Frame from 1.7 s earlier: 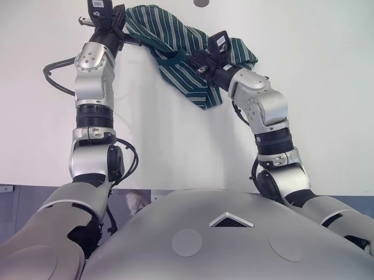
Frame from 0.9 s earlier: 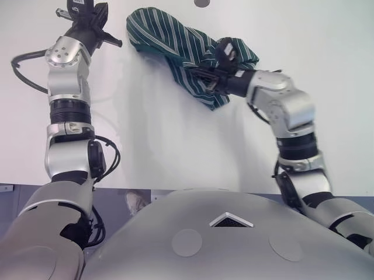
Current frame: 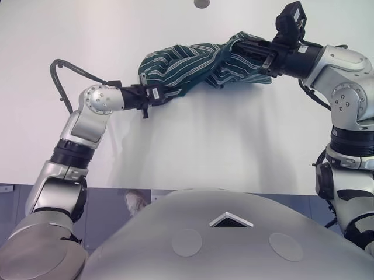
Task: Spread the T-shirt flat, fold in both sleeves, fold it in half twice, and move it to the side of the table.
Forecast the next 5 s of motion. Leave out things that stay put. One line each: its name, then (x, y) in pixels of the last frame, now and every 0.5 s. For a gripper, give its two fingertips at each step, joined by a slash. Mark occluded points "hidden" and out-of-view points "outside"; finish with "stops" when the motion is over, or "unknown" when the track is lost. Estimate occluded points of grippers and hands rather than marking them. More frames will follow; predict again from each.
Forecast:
green striped T-shirt: (205, 64) (214, 44) (223, 24) (215, 19) (215, 83) (208, 92) (209, 92) (212, 91) (216, 90) (217, 90) (222, 92)
left gripper: (180, 90)/(179, 93) outside outside outside (151, 113)/(152, 116) (129, 68)/(134, 72) (131, 78)/(133, 81) (153, 94)/(153, 96) (178, 94)/(180, 99) (165, 78)/(169, 85) (158, 86)/(162, 91)
right gripper: (235, 44)/(234, 47) outside outside outside (247, 131)/(246, 135) (243, 80)/(238, 90) (245, 83)/(241, 93) (263, 80)/(254, 89) (286, 91)/(273, 100) (286, 122)/(281, 128) (274, 121)/(273, 124)

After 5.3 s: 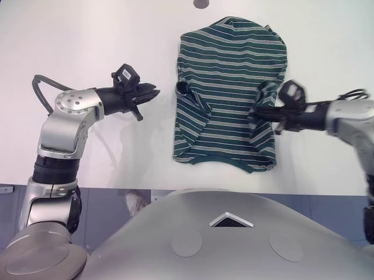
green striped T-shirt: (228, 95) (227, 95) (226, 96) (224, 89) (220, 77) (217, 73) (214, 71) (214, 71) (221, 71) (243, 68) (254, 68)
left gripper: (156, 86)/(160, 91) (154, 108)/(154, 127) (174, 118)/(170, 131) (179, 94)/(175, 103) (174, 48)/(173, 53) (168, 31)/(170, 35) (161, 25)/(166, 29) (155, 36)/(160, 39) (158, 32)/(163, 35) (181, 32)/(185, 36) (237, 67)/(239, 71)
right gripper: (252, 113)/(251, 116) (276, 121)/(275, 134) (262, 133)/(262, 139) (261, 118)/(261, 121) (269, 85)/(268, 88) (259, 65)/(256, 71) (248, 53)/(243, 63) (244, 62)/(243, 69) (259, 44)/(258, 48) (289, 52)/(288, 56) (313, 27)/(307, 32)

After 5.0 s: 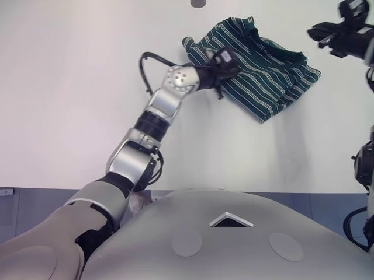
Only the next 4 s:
green striped T-shirt: (254, 68) (240, 82) (219, 81) (217, 90) (220, 102) (224, 94) (241, 84) (309, 91) (350, 94)
left gripper: (237, 67)/(239, 71) (216, 80)/(216, 84) (163, 83)/(164, 94) (163, 99)/(163, 108) (175, 119)/(175, 123) (173, 72)/(175, 75) (164, 21)/(168, 23) (143, 20)/(146, 21) (130, 20)/(133, 19)
right gripper: (313, 27)/(307, 32) (272, 83)/(272, 86) (246, 117)/(245, 130) (244, 126)/(243, 137) (247, 129)/(246, 135) (270, 85)/(268, 88) (298, 43)/(295, 46) (328, 64)/(326, 68) (347, 76)/(345, 80)

